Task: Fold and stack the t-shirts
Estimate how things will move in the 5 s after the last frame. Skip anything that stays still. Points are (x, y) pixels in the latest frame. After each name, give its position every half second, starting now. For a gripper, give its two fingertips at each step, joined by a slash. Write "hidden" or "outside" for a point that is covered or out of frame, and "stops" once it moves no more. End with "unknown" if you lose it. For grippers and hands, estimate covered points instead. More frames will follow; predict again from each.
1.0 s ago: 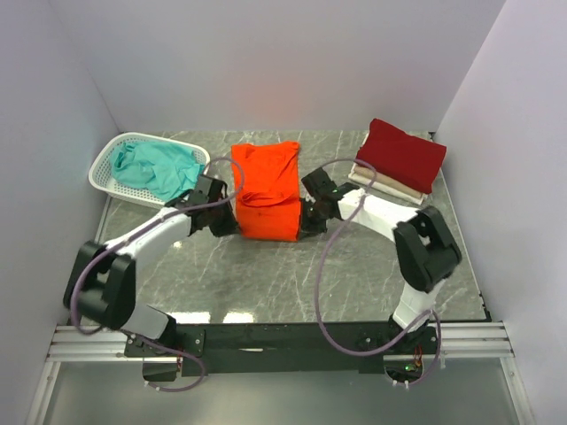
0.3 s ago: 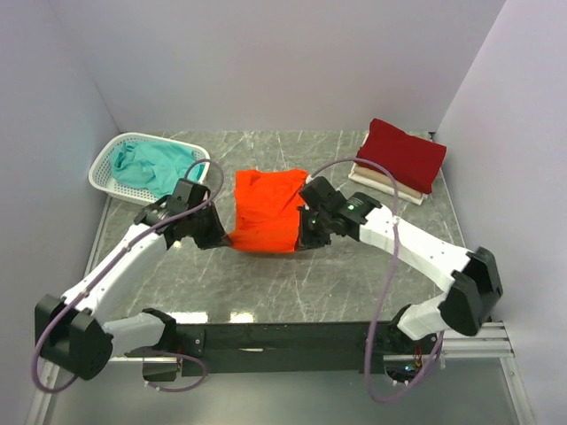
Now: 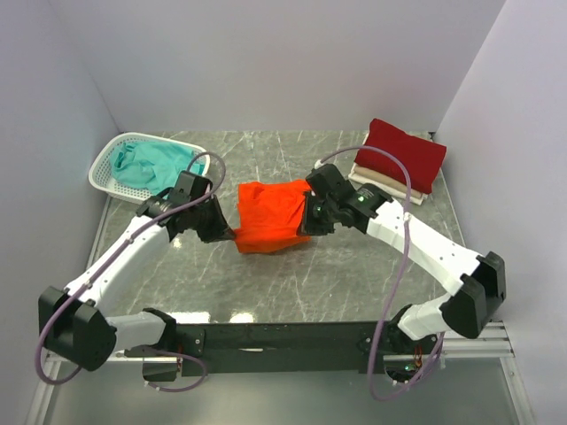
orange t-shirt: (273, 216) (275, 215) (275, 214) (275, 209) (275, 207) (275, 207) (275, 207) (275, 207) (274, 206) (282, 200) (306, 180)
robot's left gripper: (234, 236)/(234, 236) (240, 212)/(240, 212) (240, 197)/(240, 197) (242, 187)/(245, 186) (229, 189)/(247, 179) (233, 206)/(245, 200) (238, 208)/(245, 205) (243, 206)/(243, 206) (245, 206)/(246, 206) (234, 206)/(256, 195) (229, 202)/(252, 191)
robot's right gripper: (300, 232)/(300, 232) (304, 208)/(304, 208) (299, 193)/(299, 193) (297, 181)/(299, 182) (293, 181)/(316, 185) (298, 209)/(317, 214) (297, 208)/(312, 214) (291, 207)/(305, 212) (290, 209)/(294, 210) (298, 202)/(300, 202) (316, 167)/(318, 167)

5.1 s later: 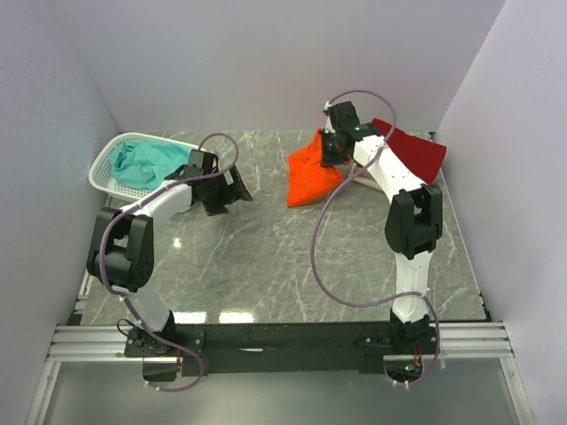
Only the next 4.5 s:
orange t-shirt: (315, 173) (338, 154) (370, 125) (384, 117) (386, 129) (392, 136) (398, 144) stops
robot's left gripper: (228, 211)/(251, 199) (226, 224)/(249, 211) (226, 230)/(249, 218) (238, 237)/(262, 226) (244, 238)/(268, 229) (243, 239)/(268, 229) (243, 240)/(268, 231) (241, 227)/(266, 218) (226, 206)/(252, 196) (199, 211)/(226, 199)
robot's right gripper: (323, 164)/(325, 164) (341, 145)/(343, 145) (373, 111)/(375, 112) (391, 108)/(393, 109) (396, 125)/(398, 125) (411, 136)/(413, 136) (412, 139)/(431, 147) (414, 156)/(439, 168) (407, 168)/(432, 182) (392, 211)/(415, 223)

